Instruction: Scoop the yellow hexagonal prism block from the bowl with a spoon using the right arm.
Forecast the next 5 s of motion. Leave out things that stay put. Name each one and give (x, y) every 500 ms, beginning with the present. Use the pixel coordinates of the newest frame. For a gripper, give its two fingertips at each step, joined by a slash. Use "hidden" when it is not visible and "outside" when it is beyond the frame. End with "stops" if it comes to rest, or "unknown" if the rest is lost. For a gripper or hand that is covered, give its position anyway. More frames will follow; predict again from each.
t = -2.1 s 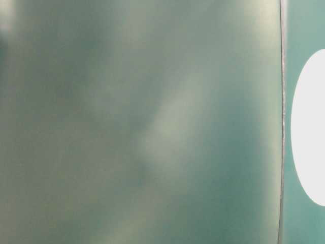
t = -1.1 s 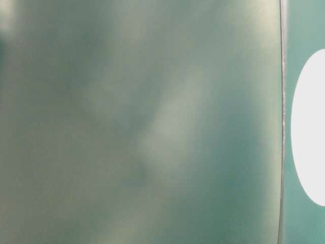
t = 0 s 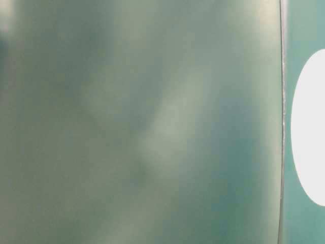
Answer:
red plastic spoon: hidden hidden hidden hidden hidden (263, 35) (258, 30) (272, 51) (291, 66) (299, 59) (308, 75)
robot's right gripper: outside outside outside outside outside outside/(238, 3) outside/(227, 6) (246, 32)/(245, 41) (265, 48)/(263, 56) (289, 47)/(285, 54) (304, 67)/(298, 72)

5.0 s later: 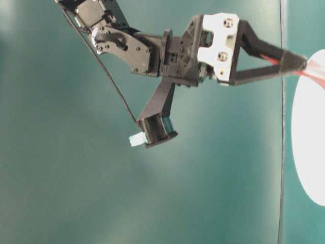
red plastic spoon: (308, 75) (291, 94) (273, 113) (297, 63) (308, 73) (312, 81) (310, 105) (306, 126) (266, 132) (269, 93) (275, 52)
robot's right gripper: (304, 69)/(298, 73) (301, 100)/(294, 102) (247, 90)/(246, 94) (281, 54)/(277, 63) (306, 69)/(298, 76) (314, 80)/(305, 85) (313, 106)/(304, 107) (299, 122)/(292, 120) (241, 116)/(241, 113) (222, 51)/(225, 57) (239, 31)/(241, 37)

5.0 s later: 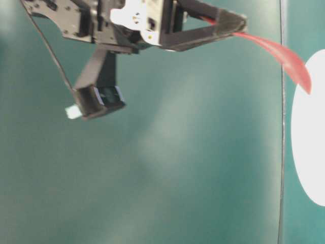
red plastic spoon: (275, 50) (294, 51) (301, 48) (304, 54) (307, 61) (310, 69) (309, 101) (308, 132) (311, 132) (312, 131) (310, 144)
white bowl: (311, 128) (311, 128) (311, 128) (311, 128) (311, 128) (311, 128) (310, 131) (308, 134) (307, 139) stops
robot's right gripper: (241, 31)/(243, 37) (261, 41)/(262, 44) (278, 40)/(276, 43) (289, 44)/(286, 46) (296, 53)/(292, 54) (305, 66)/(300, 66) (304, 101)/(296, 98) (298, 133)/(291, 127) (311, 134)/(301, 128) (313, 133)/(303, 127) (308, 146)/(298, 139)

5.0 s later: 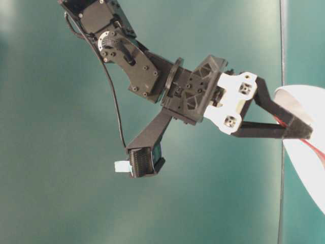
red plastic spoon: (310, 145) (311, 146) (309, 146) (304, 145) (302, 132) (295, 111) (285, 91) (283, 92) (283, 92) (281, 92) (276, 96)
yellow hexagonal block: hidden hidden hidden (315, 186) (312, 172) (303, 148) (287, 127) (284, 127) (283, 127) (282, 128) (276, 132)
white bowl: (307, 141) (306, 141) (307, 139) (308, 135) (310, 129) stops
robot's right gripper: (308, 146)/(298, 139) (308, 147)/(298, 139) (308, 144)/(298, 137) (294, 135)/(286, 128) (294, 115)/(286, 111) (285, 91)/(279, 89) (277, 65)/(271, 65) (274, 66)/(269, 66) (273, 67)/(270, 66) (274, 66)/(269, 66) (267, 72)/(262, 72)

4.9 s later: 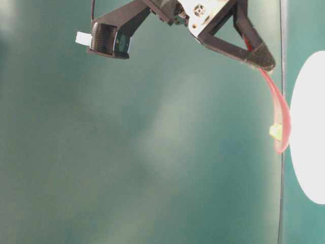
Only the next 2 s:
red plastic spoon: (277, 95) (274, 99) (261, 98) (247, 98) (234, 98)
yellow hexagonal block: (277, 132) (274, 134) (259, 133) (245, 133) (230, 133)
robot's right gripper: (269, 71)/(264, 71) (266, 73)/(261, 73) (231, 72)/(230, 72) (223, 69)/(223, 70) (223, 69)/(223, 70)

